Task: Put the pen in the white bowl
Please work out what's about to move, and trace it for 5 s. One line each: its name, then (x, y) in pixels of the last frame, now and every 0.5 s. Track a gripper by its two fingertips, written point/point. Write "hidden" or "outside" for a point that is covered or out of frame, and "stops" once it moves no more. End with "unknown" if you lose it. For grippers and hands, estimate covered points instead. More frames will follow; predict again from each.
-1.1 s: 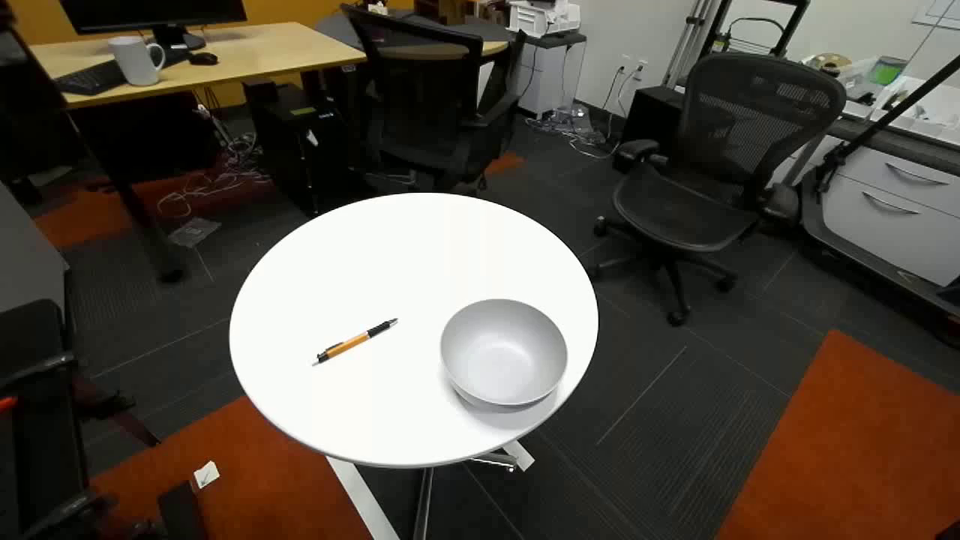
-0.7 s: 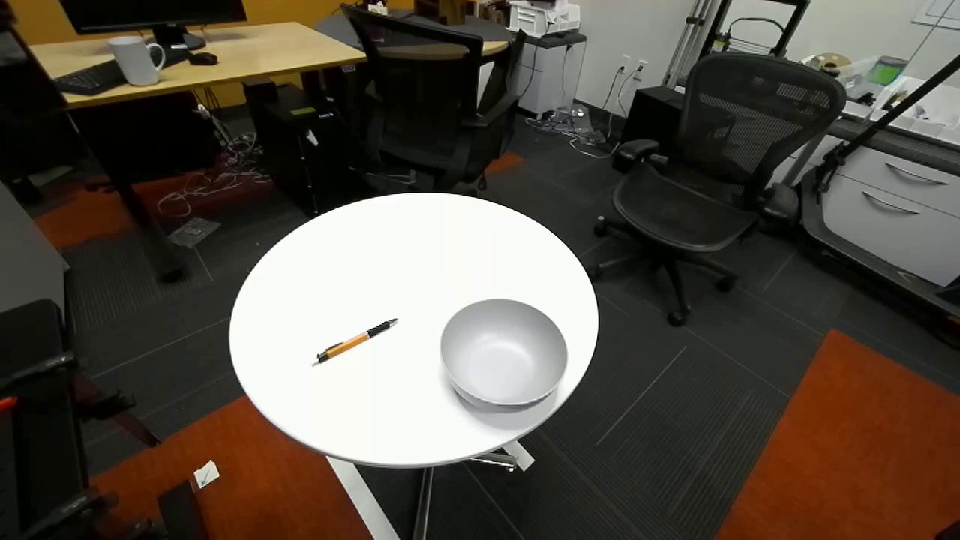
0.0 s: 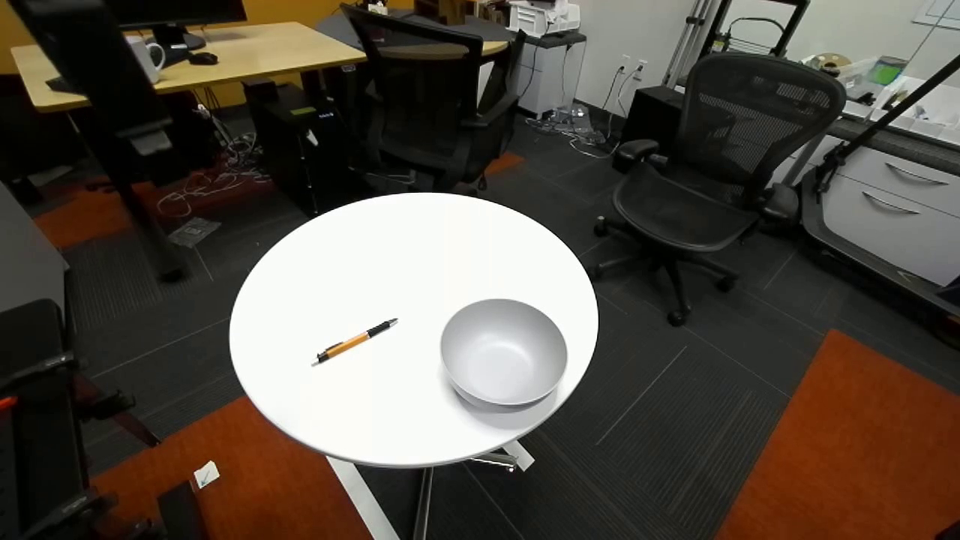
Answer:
orange and black pen: (355, 341) (355, 341) (355, 341) (355, 341) (355, 341) (355, 341) (359, 336) (375, 318) (420, 276) (474, 268) (503, 298)
gripper: (181, 176)/(139, 131) (275, 279)/(245, 232) (311, 324)/(288, 280) (331, 347)/(314, 305) (359, 350)/(341, 310) (374, 355)/(360, 323) (382, 343)/(378, 333) (396, 313)/(393, 308) (446, 266)/(443, 261) (504, 255)/(499, 250) (532, 288)/(525, 284)

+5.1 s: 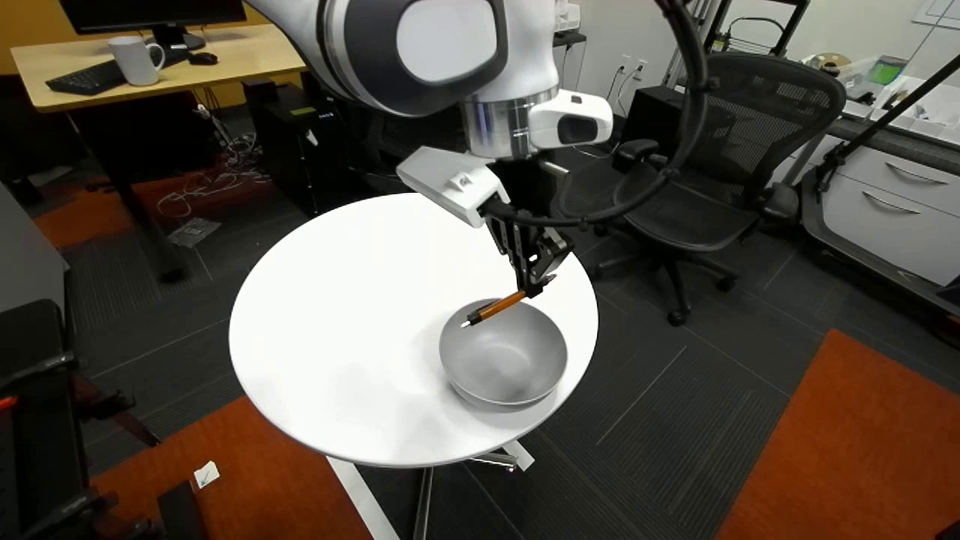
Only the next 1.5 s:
orange and black pen: (507, 301) (501, 331) (494, 361) (494, 365)
gripper: (535, 293)/(529, 288) (542, 313)/(535, 308) (548, 317)/(524, 299) (558, 320)/(513, 286)

